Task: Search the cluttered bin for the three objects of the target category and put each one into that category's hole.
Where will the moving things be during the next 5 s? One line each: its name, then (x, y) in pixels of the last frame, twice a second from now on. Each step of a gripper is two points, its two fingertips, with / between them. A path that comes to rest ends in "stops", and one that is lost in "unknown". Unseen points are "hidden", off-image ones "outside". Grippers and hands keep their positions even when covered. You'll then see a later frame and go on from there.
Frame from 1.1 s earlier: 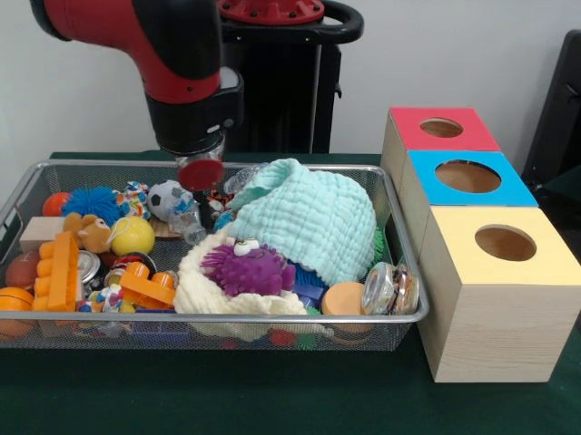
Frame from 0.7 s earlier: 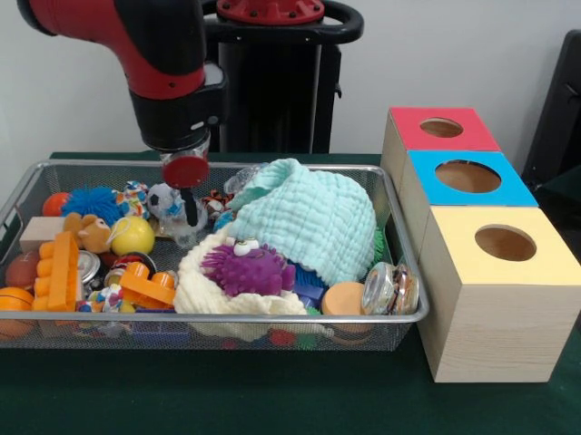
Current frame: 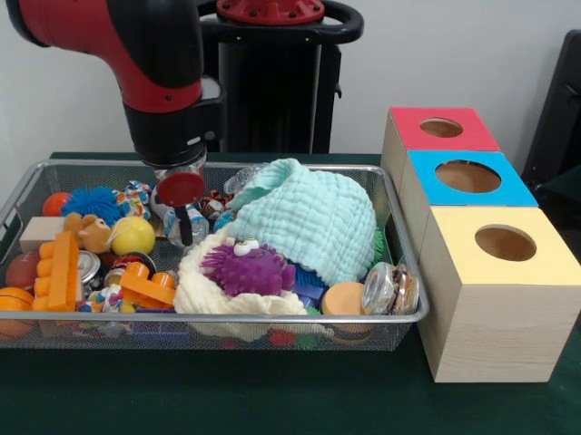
gripper: (184, 233)/(178, 213) (190, 253)/(182, 232) (207, 246)/(207, 246) (210, 248)/(210, 248) (200, 265)/(193, 249) (194, 272)/(185, 249) (194, 260)/(186, 238) (208, 186)/(199, 162) (204, 157)/(195, 134) (171, 170)/(166, 147) (151, 192)/(146, 170)

